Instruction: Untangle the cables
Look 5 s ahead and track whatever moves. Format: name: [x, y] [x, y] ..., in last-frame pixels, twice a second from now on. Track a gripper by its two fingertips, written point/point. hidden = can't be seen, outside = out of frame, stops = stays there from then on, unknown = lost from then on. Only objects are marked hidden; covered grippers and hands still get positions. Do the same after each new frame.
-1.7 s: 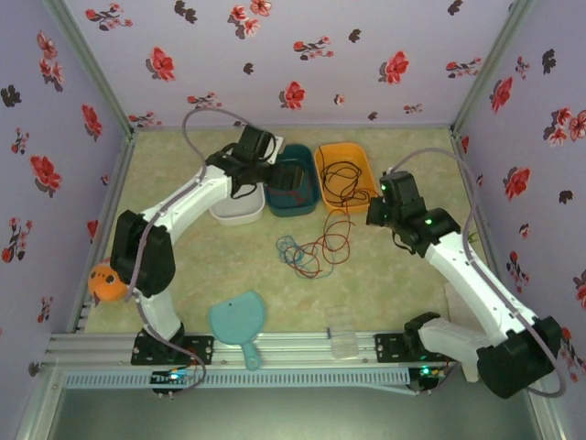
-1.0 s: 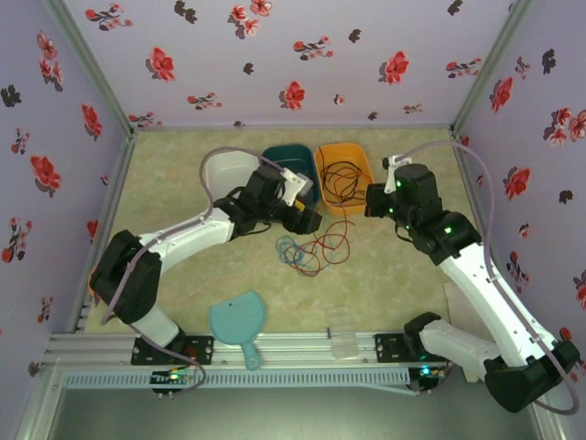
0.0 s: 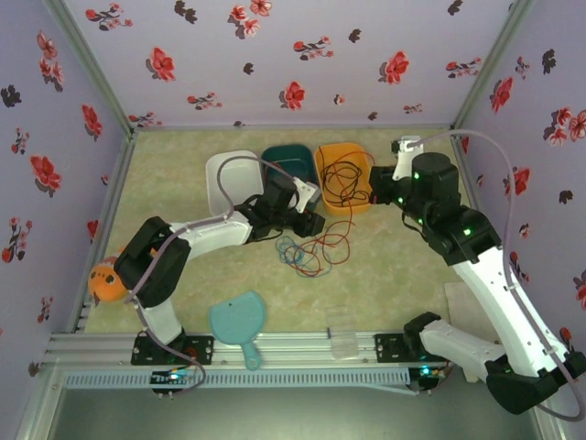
red cable: [350, 190] [352, 172] [359, 162] [363, 160] [361, 156] [358, 153] [345, 148] [330, 143] [314, 137] [288, 150] [279, 159]
robot's left gripper: [314, 217]/[324, 222] [305, 224]/[316, 229] [299, 225]/[313, 230] [280, 208]/[306, 214] [316, 199]/[334, 219] [348, 207]/[359, 226] [363, 202]/[363, 202] [342, 172]/[342, 173] [299, 149]/[299, 149] [296, 141]/[296, 141] [286, 140]/[286, 140]
robot's right gripper: [373, 168]/[374, 168] [390, 142]/[391, 142] [404, 130]/[405, 130] [400, 131]/[401, 130] [395, 124]/[396, 124] [390, 121]/[391, 121] [400, 124]/[401, 124] [401, 159]/[402, 159] [334, 179]/[334, 179] [291, 170]/[292, 170] [291, 181]/[291, 181]

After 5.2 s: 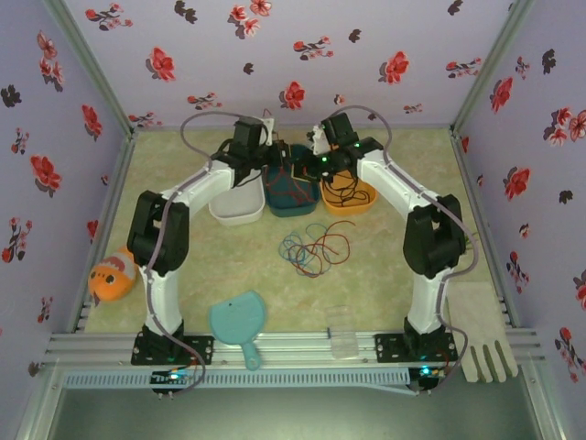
red cable: [279, 161] [286, 174] [287, 172] [293, 161] [298, 150] [295, 157] [293, 163] [290, 168] [289, 172] [287, 176] [287, 178]
robot's left gripper: [287, 151]/[288, 151] [289, 164]/[295, 163] [275, 168]/[296, 163] [285, 154]/[286, 154] [299, 175]/[299, 175] [277, 182]/[298, 179] [264, 180]/[292, 176] [250, 179]/[278, 173] [250, 179]/[277, 174] [244, 174]/[273, 169] [242, 175]/[271, 170]
robot's right gripper: [293, 176]/[294, 176] [296, 175]/[297, 175] [301, 177]/[301, 177] [297, 172]/[298, 172] [319, 156]/[319, 156] [313, 170]/[314, 170] [319, 168]/[320, 169] [298, 164]/[298, 164] [285, 164]/[286, 165] [290, 185]/[290, 185] [285, 184]/[298, 184]

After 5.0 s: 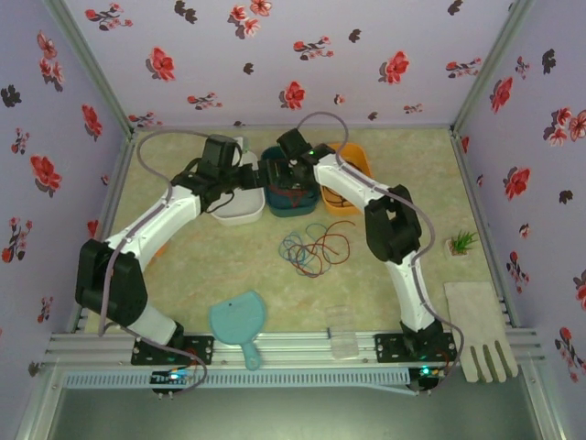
red cable: [333, 244] [333, 244] [333, 244] [333, 244] [333, 236] [345, 210] [331, 179] [306, 166] [300, 172] [294, 177] [290, 181]
robot's left gripper: [242, 175]/[271, 170] [238, 179]/[267, 174] [237, 184]/[266, 179] [238, 187]/[266, 181] [257, 195]/[285, 193] [277, 221]/[304, 228] [275, 220]/[303, 228] [250, 214]/[281, 217] [245, 215]/[276, 217] [241, 216]/[272, 216] [255, 212]/[282, 211]
robot's right gripper: [285, 183]/[298, 184] [324, 191]/[338, 191] [342, 246]/[354, 249] [343, 249]/[351, 251] [352, 237]/[353, 238] [366, 213]/[367, 213] [358, 175]/[358, 175] [313, 148]/[313, 148] [294, 150]/[294, 150] [301, 178]/[301, 178] [300, 176]/[308, 176]

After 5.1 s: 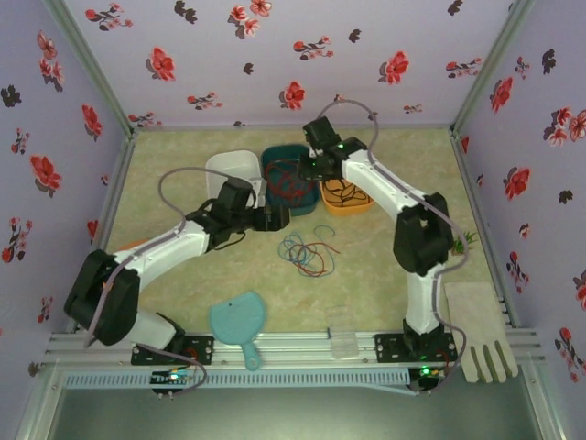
red cable: [312, 257] [312, 257] [312, 257] [312, 257] [312, 257] [313, 254] [315, 243] [315, 237] [312, 251] stops
robot's left gripper: [261, 214]/[286, 214] [274, 229]/[296, 232] [282, 235]/[301, 240] [285, 240]/[295, 242] [286, 240]/[294, 242] [290, 243]/[291, 243] [283, 247]/[284, 247] stops
robot's right gripper: [304, 173]/[312, 173] [336, 215]/[345, 215] [337, 238]/[344, 237] [330, 250]/[338, 247] [326, 249]/[334, 245] [328, 247]/[329, 246] [343, 230]/[344, 230] [368, 195]/[369, 195] [349, 211]/[356, 210] [336, 249]/[347, 247] [330, 255]/[340, 254]

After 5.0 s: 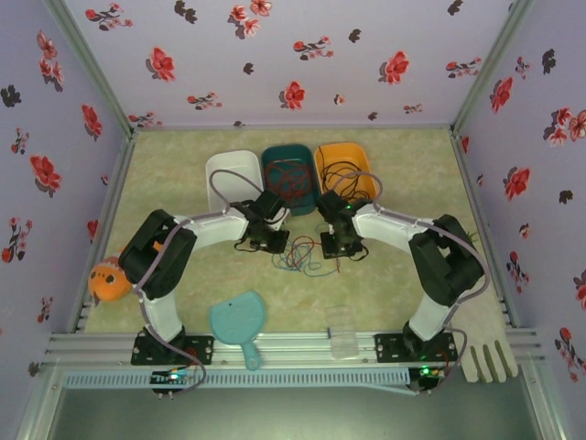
red cable: [312, 251] [315, 245] [322, 238] [338, 231] [393, 210] [373, 189] [324, 172] [308, 163] [299, 172] [290, 181] [290, 182]
blue cable: [317, 254] [316, 254] [311, 255] [307, 256] stops
blue cable: [287, 258] [283, 259] [272, 261] [265, 262] [262, 262] [261, 259] [262, 255] [263, 254] stops
robot's left gripper: [281, 248]/[281, 248] [271, 252]/[272, 252] [258, 253]/[259, 253] [251, 253]/[251, 253] [247, 253]/[248, 254] [247, 247]/[248, 247] [249, 243]/[249, 243] stops
robot's right gripper: [330, 255]/[340, 254] [343, 247]/[344, 247] [367, 230]/[368, 230] [391, 224]/[392, 224] [424, 198]/[425, 198] [415, 179]/[416, 179] [365, 139]/[365, 139] [338, 133]/[339, 133] [312, 138]/[313, 138] [302, 168]/[302, 168] [297, 185]/[298, 185]

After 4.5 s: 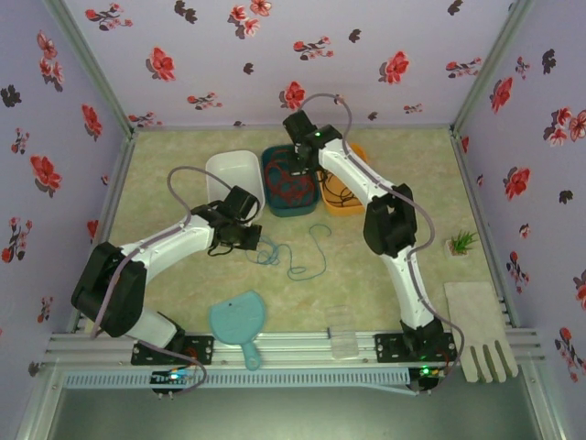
blue cable: [304, 258] [304, 258] [304, 258] [304, 258] [304, 258] [307, 255] [315, 248] [319, 242] [319, 236] [322, 232] [336, 226]
robot's right gripper: [302, 169]/[302, 169] [297, 185]/[298, 185] [294, 190]/[306, 187] [320, 218]/[332, 217] [311, 239]/[323, 237] [325, 233]/[325, 233] [352, 212]/[352, 211] [363, 197]/[364, 197] [355, 183]/[356, 183] [350, 171]/[351, 171] [398, 125]/[399, 125]

